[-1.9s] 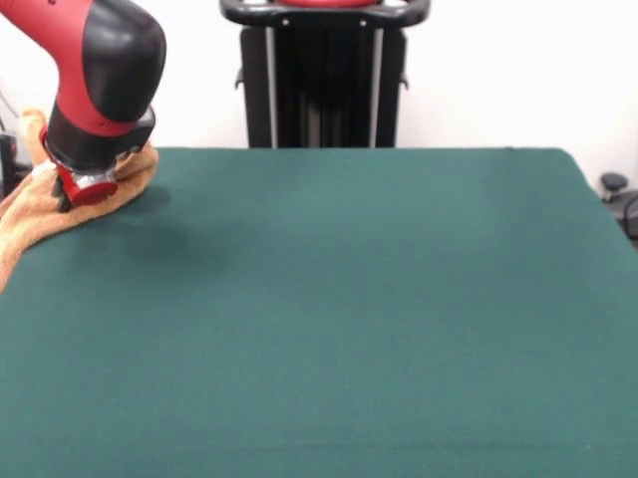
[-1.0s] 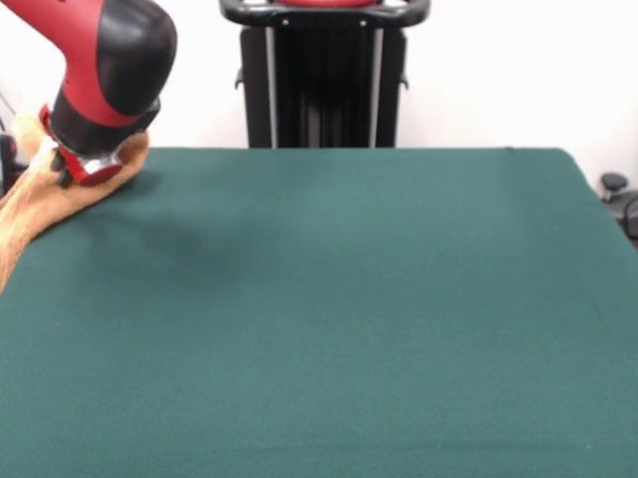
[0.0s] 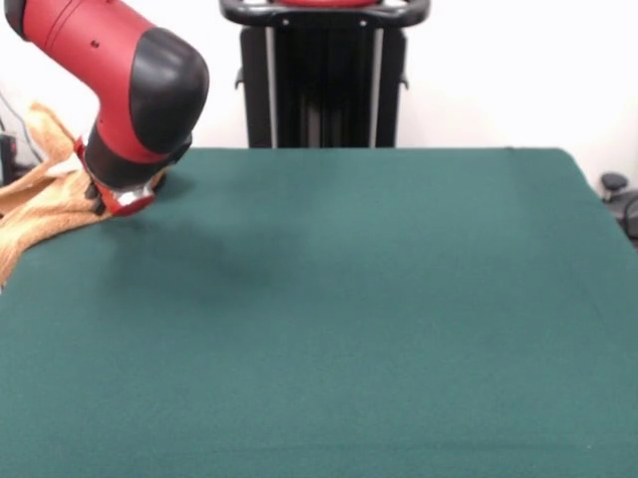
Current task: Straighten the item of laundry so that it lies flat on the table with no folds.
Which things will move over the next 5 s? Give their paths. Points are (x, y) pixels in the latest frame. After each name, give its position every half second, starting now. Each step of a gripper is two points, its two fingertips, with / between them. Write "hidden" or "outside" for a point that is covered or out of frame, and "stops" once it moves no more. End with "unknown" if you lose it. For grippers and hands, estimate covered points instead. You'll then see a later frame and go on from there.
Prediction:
orange towel: (65, 189) (68, 190) (92, 202) (128, 211) (138, 219) (157, 230) (219, 262) (248, 277) stops
gripper: (92, 209)/(92, 209) (95, 211)/(95, 211) (134, 224)/(134, 224) (170, 241)/(170, 241) (176, 250)/(176, 250) (194, 265)/(194, 265) (255, 293)/(255, 293) (294, 320)/(294, 320) (300, 324)/(300, 324) (293, 327)/(293, 327) (291, 327)/(291, 327)

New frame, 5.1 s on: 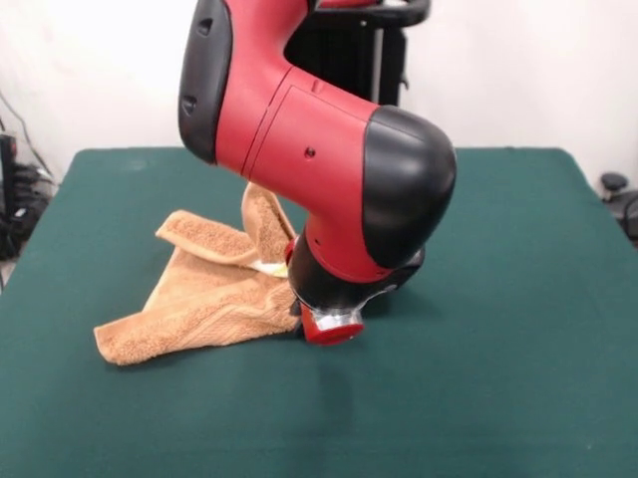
orange towel: (252, 277) (254, 278) (259, 281) (272, 284) (280, 285) (315, 292) (352, 300) (380, 307) (380, 307) (378, 306) (372, 304)
gripper: (290, 327)/(290, 327) (291, 327)/(291, 327) (304, 324)/(304, 324) (319, 323)/(319, 323) (327, 325)/(327, 325) (359, 335)/(359, 335) (400, 347)/(400, 347) (426, 355)/(426, 355) (428, 354)/(428, 354) (422, 350)/(422, 350) (415, 348)/(415, 348)

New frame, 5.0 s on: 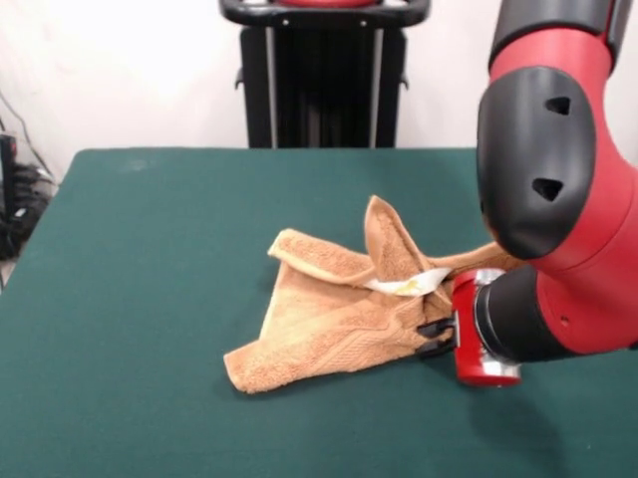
orange towel: (372, 304) (349, 293) (294, 268) (227, 249) (180, 237) (168, 234) (169, 233) (173, 235) (183, 245) (199, 257) (210, 263)
gripper: (416, 348)/(416, 348) (387, 340)/(387, 340) (327, 323)/(327, 323) (243, 298)/(243, 298) (183, 282)/(183, 282) (175, 279)/(175, 279) (179, 276)/(179, 276) (193, 276)/(193, 276) (217, 291)/(217, 291) (242, 302)/(242, 302) (254, 308)/(254, 308)

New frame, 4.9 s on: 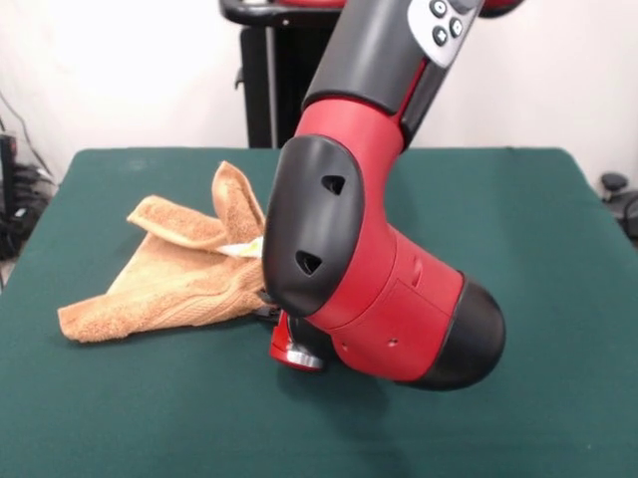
orange towel: (209, 263) (210, 264) (210, 264) (200, 270) (195, 271) (200, 269) (210, 265) (217, 263) (219, 263) (222, 265) (241, 274)
gripper: (253, 308)/(253, 308) (256, 308)/(256, 308) (252, 309)/(252, 309) (231, 319)/(231, 319) (230, 316)/(230, 316) (234, 315)/(234, 315) (254, 305)/(254, 305) (263, 302)/(263, 302) (266, 302)/(266, 302) (270, 304)/(270, 304) (289, 314)/(289, 314)

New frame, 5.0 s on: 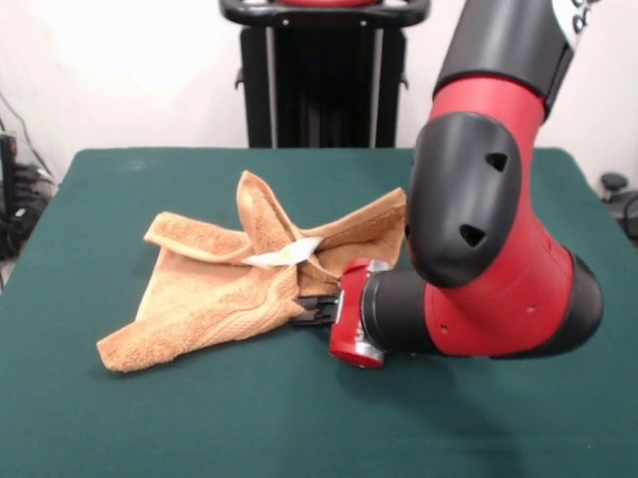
orange towel: (241, 274) (250, 277) (255, 279) (260, 283) (267, 294) (269, 308) (225, 321) (105, 307) (6, 247) (14, 224) (14, 229)
gripper: (289, 314)/(289, 314) (299, 320)/(299, 320) (303, 322)/(303, 322) (305, 325)/(305, 325) (308, 345)/(308, 345) (323, 351)/(323, 351) (256, 359)/(256, 359) (33, 311)/(33, 311) outside outside outside

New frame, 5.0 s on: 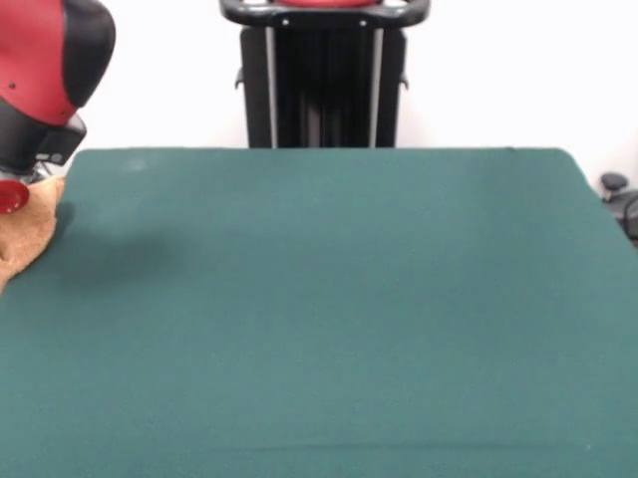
orange towel: (14, 229) (22, 226) (32, 202) (37, 180) (43, 163) (62, 144) (99, 150) (160, 173) (204, 203) (206, 213) (203, 216)
gripper: outside outside outside (3, 133)/(3, 133) (13, 116)/(13, 116) (49, 100)/(49, 100) (87, 90)/(87, 90) (159, 116)/(159, 116) (239, 159)/(239, 159) (266, 212)/(266, 212) (257, 225)/(257, 225)

